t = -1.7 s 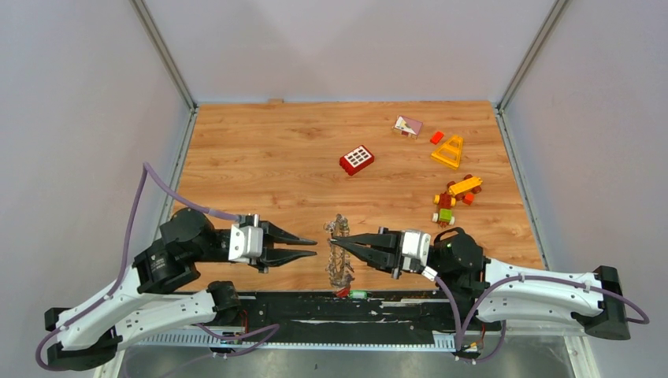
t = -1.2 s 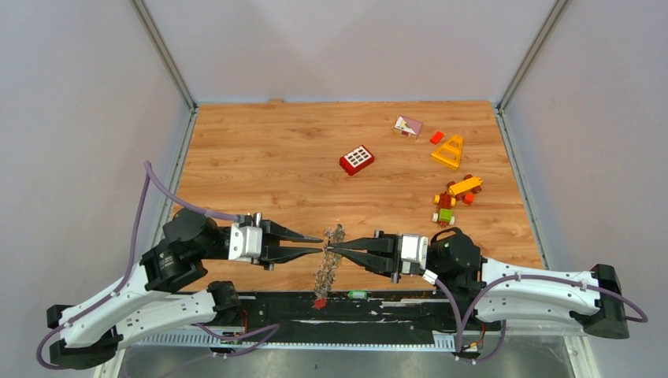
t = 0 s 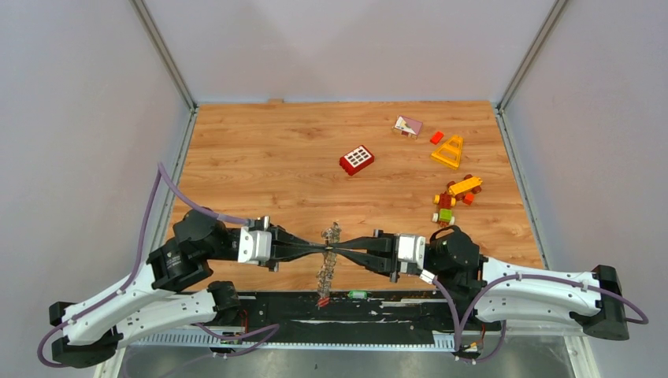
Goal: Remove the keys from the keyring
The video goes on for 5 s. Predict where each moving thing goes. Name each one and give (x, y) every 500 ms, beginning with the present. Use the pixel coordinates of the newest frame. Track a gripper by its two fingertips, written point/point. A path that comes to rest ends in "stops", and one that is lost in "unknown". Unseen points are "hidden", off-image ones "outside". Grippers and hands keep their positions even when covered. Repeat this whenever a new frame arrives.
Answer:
large metal keyring with keys and tags: (329, 262) (333, 261) (323, 266) (309, 274) (310, 287) (304, 281) (303, 279) (309, 271) (324, 268) (331, 281) (331, 288)
robot's left gripper: (328, 246)/(328, 246) (326, 245)/(326, 245) (322, 249)/(322, 249) (307, 262)/(307, 262) (297, 274)/(297, 274) (299, 268)/(299, 268) (303, 264)/(303, 264) (303, 259)/(303, 259) (299, 260)/(299, 266) (301, 266)/(302, 271) (314, 264)/(314, 271)
robot's right gripper: (328, 249)/(328, 246) (339, 256)/(340, 244) (337, 260)/(338, 249) (337, 261)/(337, 249) (332, 262)/(332, 251) (318, 278)/(318, 269) (304, 271)/(305, 263) (300, 259)/(301, 257) (315, 258)/(315, 256) (333, 272)/(333, 270) (333, 287)/(333, 285)

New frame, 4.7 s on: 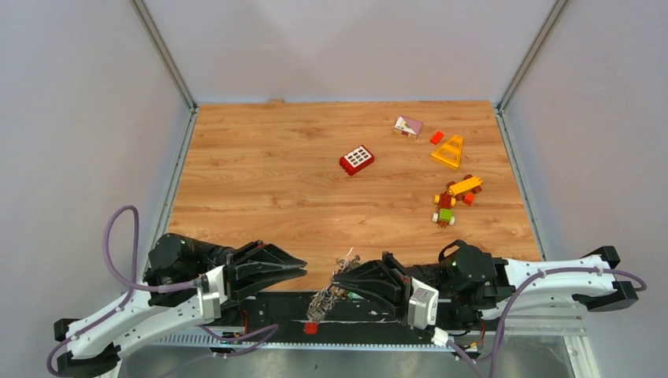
large metal keyring with keys and tags: (332, 289) (330, 288) (328, 286) (328, 285) (329, 285) (328, 281) (328, 278) (329, 280) (329, 274) (329, 270) (328, 264)
robot's left gripper: (308, 266)/(307, 271) (319, 265)/(318, 272) (323, 270)/(322, 276) (328, 267)/(328, 272) (327, 267)/(327, 273) (326, 267)/(325, 270) (324, 265)/(324, 269) (323, 264)/(323, 268) (326, 267)/(326, 267) (326, 262)/(326, 262) (325, 252)/(325, 252)
robot's right gripper: (334, 281)/(334, 279) (331, 285)/(331, 283) (329, 279)/(329, 277) (322, 277)/(322, 275) (322, 274)/(322, 272) (322, 270)/(322, 268) (325, 270)/(325, 268) (325, 271)/(325, 269) (323, 270)/(323, 268) (320, 264)/(320, 262) (316, 254)/(316, 252)

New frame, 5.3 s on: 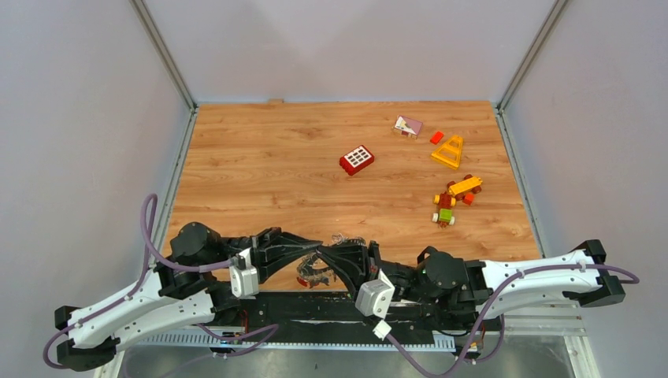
robot's right gripper: (316, 249)/(316, 247) (316, 250)/(318, 243) (318, 250)/(320, 242) (320, 241)/(321, 237) (319, 240)/(320, 235) (321, 241)/(323, 236) (323, 240)/(324, 235) (323, 241)/(324, 236) (322, 242)/(322, 240) (326, 243)/(326, 241) (332, 252)/(332, 250)

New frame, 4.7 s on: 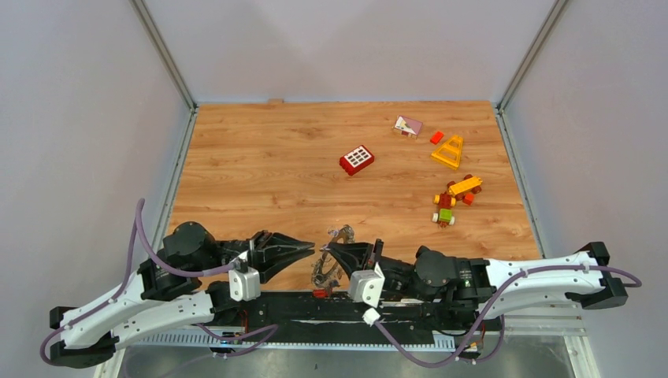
large metal keyring with keys and tags: (332, 259) (335, 267) (338, 274) (341, 282) (354, 322) (358, 336) (350, 327) (350, 315) stops
robot's left gripper: (316, 247)/(316, 250) (316, 259)/(316, 260) (318, 269)/(318, 269) (318, 268)/(318, 268) (320, 267)/(320, 267) (321, 269)/(321, 269) (322, 271)/(322, 271) (319, 253)/(319, 258) (332, 258)/(330, 281) (342, 265)/(337, 289) (348, 275)/(341, 298)
robot's right gripper: (328, 246)/(329, 245) (337, 257)/(338, 255) (345, 268)/(346, 266) (345, 277)/(345, 275) (358, 324)/(357, 323) (367, 338)/(367, 336) (353, 324)/(352, 323) (356, 314)/(355, 312) stops

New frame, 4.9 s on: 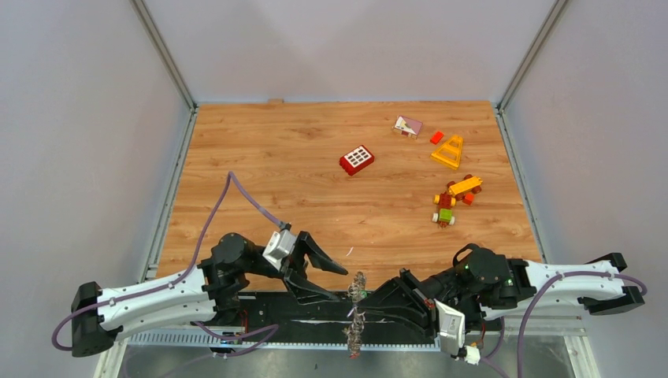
large metal keyring with keys and tags: (356, 313) (354, 320) (354, 315) (353, 317) (353, 319) (353, 314) (350, 302) (336, 277) (322, 246) (322, 257) (323, 255)
robot's left gripper: (347, 273)/(340, 297) (352, 280)/(346, 300) (355, 292)/(348, 310) (358, 294)/(352, 309) (356, 300)/(356, 301) (347, 294)/(347, 294) (335, 274)/(335, 274) (319, 254)/(319, 254) (308, 235)/(308, 235) (305, 229)/(305, 229) (306, 226)/(306, 226)
robot's right gripper: (359, 309)/(359, 308) (359, 312)/(358, 310) (358, 313)/(358, 311) (357, 313)/(356, 311) (356, 312)/(356, 310) (356, 309)/(355, 307) (354, 302)/(353, 300) (342, 289)/(342, 288) (339, 289)/(337, 280) (329, 267)/(330, 257) (329, 245)/(332, 236)

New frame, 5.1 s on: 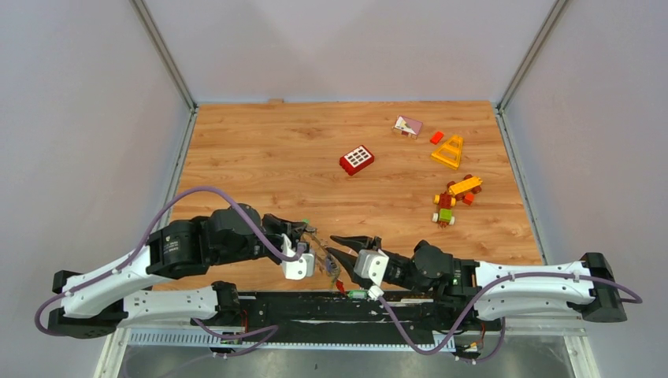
large metal keyring with keys and tags: (323, 255) (320, 251) (318, 248) (315, 244) (317, 248) (320, 253) (318, 248) (317, 244) (319, 243) (324, 240) (325, 234)
robot's right gripper: (327, 247)/(330, 238) (327, 246)/(330, 236) (325, 246)/(328, 236) (321, 240)/(324, 233) (320, 238)/(325, 228) (318, 236)/(321, 229) (318, 233)/(319, 231) (318, 232)/(318, 231) (321, 223)/(322, 221) (325, 216)/(326, 215) (330, 211)/(331, 210)

